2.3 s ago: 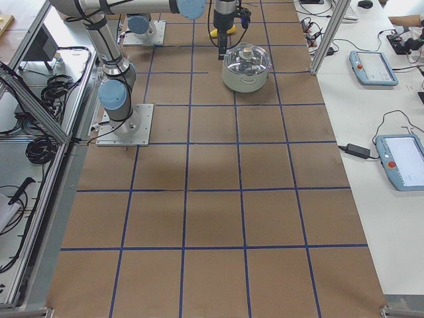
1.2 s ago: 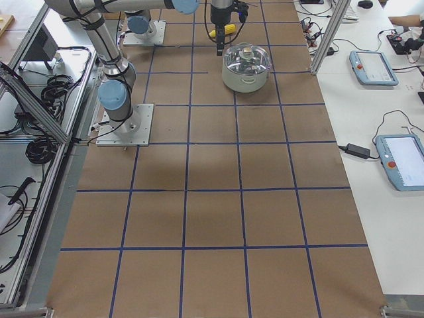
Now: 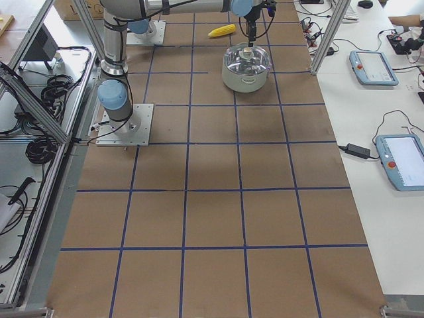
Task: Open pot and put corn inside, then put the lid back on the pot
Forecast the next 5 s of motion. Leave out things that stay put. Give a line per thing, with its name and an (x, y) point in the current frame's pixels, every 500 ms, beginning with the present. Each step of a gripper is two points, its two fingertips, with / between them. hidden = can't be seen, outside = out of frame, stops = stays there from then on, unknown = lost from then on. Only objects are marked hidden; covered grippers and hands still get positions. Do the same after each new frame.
glass pot lid: (247, 59) (247, 59) (247, 59) (247, 59) (247, 59) (247, 59) (247, 55) (248, 50) (248, 45) (232, 45) (214, 48)
robot's left gripper: outside outside outside outside outside outside/(241, 3) (234, 4)/(235, 11) (232, 9)/(233, 15) (230, 10)/(232, 18) (226, 10)/(230, 19) (230, 11)/(234, 19)
robot's right gripper: (250, 36)/(251, 47) (251, 40)/(252, 51) (250, 45)/(250, 56) (249, 47)/(250, 57) (248, 49)/(249, 59) (249, 50)/(250, 58) (249, 52)/(250, 57) (251, 43)/(252, 49) (252, 32)/(253, 37) (237, 33)/(238, 40) (216, 37)/(217, 44)

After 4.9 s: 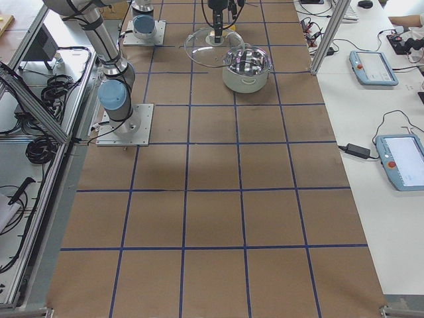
glass pot lid: (214, 47) (215, 53) (217, 59) (230, 64) (228, 63) (225, 62) (224, 60) stops
yellow corn cob: (223, 30) (223, 30) (223, 30) (223, 30) (223, 30) (223, 30) (224, 29) (226, 26) (229, 23) (233, 26) (240, 34)
robot's left gripper: (229, 11)/(233, 19) (230, 14)/(235, 21) (228, 19)/(233, 26) (226, 21)/(231, 28) (225, 23)/(230, 30) (224, 25)/(228, 31) (226, 24)/(228, 26) (228, 15)/(230, 16) (232, 16)/(234, 17) (236, 23)/(239, 24) (243, 33)/(246, 34)
robot's right gripper: (218, 35)/(219, 42) (211, 43)/(212, 49) (221, 52)/(222, 59) (232, 53)/(233, 60) (229, 53)/(229, 60) (227, 51)/(228, 58) (226, 48)/(227, 55) stops

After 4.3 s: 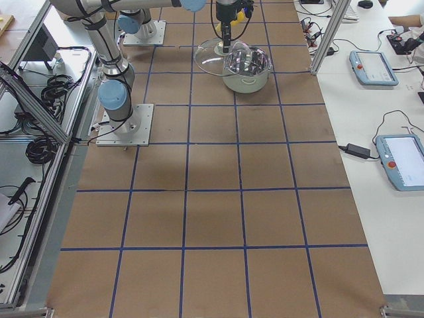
glass pot lid: (223, 57) (224, 58) (225, 58) (226, 60) (227, 62) (235, 59) (244, 56) (250, 55) stops
yellow corn cob: (230, 22) (237, 30) (243, 39) (247, 51) (250, 64) (252, 69) stops
robot's left gripper: (233, 20)/(235, 21) (240, 28)/(243, 28) (244, 37)/(247, 37) (240, 33)/(253, 34) (243, 22)/(251, 28) (240, 2)/(242, 10) outside outside outside stops
robot's right gripper: (225, 46)/(226, 53) (226, 47)/(227, 53) (227, 47)/(228, 54) (228, 49)/(229, 55) (229, 51)/(230, 57) (237, 48)/(239, 54) (245, 47)/(247, 53) (252, 45)/(255, 50) (253, 47)/(256, 53) stops

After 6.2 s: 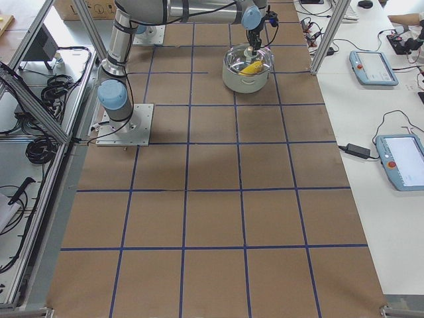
robot's right gripper: (252, 50)/(254, 55) (252, 50)/(254, 55) (251, 50)/(254, 56) (250, 50)/(253, 56) (250, 50)/(252, 56) (249, 51)/(252, 56) (249, 50)/(251, 56) (249, 50)/(252, 56) (251, 48)/(254, 55) (262, 45)/(266, 56) (242, 46)/(244, 60)

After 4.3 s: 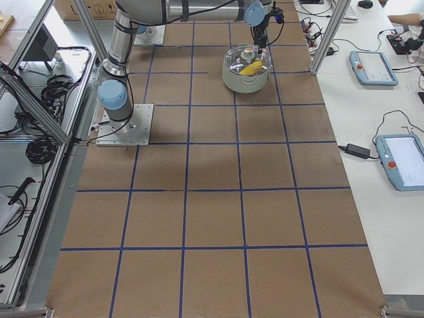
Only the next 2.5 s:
robot's right gripper: (257, 45)/(261, 54) (257, 47)/(261, 59) (224, 45)/(225, 59) (219, 44)/(220, 58) (224, 45)/(225, 58) (227, 46)/(228, 59)

